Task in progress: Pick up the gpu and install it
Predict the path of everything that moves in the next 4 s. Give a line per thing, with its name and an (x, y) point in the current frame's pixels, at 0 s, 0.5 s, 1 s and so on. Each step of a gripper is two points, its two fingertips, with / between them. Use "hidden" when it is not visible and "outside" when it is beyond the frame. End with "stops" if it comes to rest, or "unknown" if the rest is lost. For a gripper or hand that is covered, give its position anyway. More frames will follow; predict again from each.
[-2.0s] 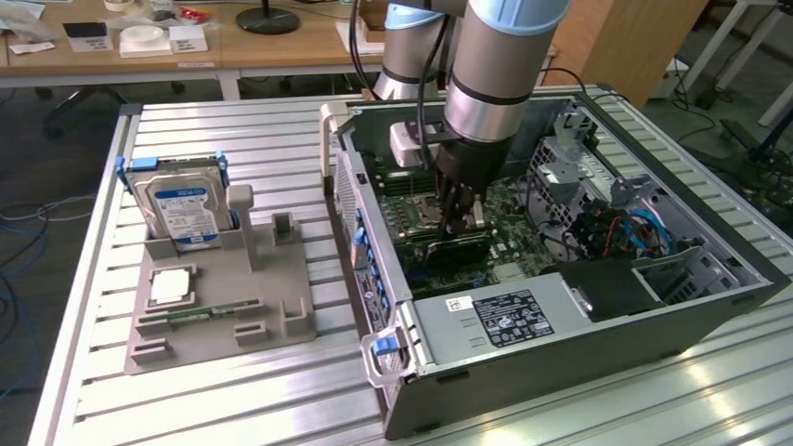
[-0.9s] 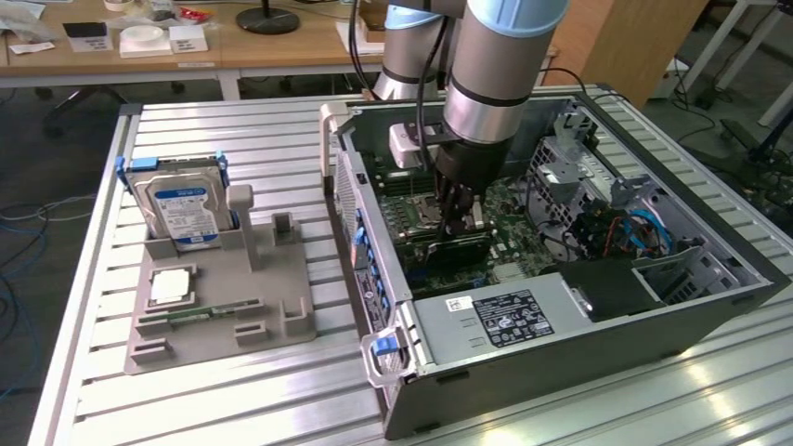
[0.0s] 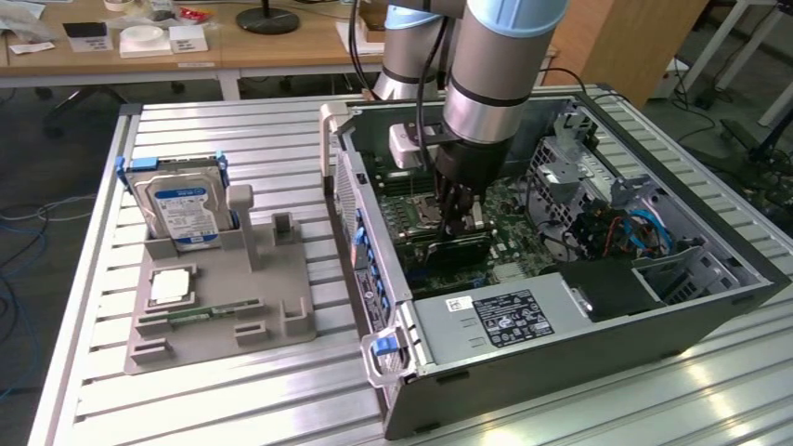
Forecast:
gripper: (445, 238)/(445, 239) (445, 238)/(445, 239) (445, 238)/(445, 239) (446, 236)/(446, 237) (447, 230)/(448, 230) (450, 222)/(450, 223) (451, 216)/(451, 217) stops

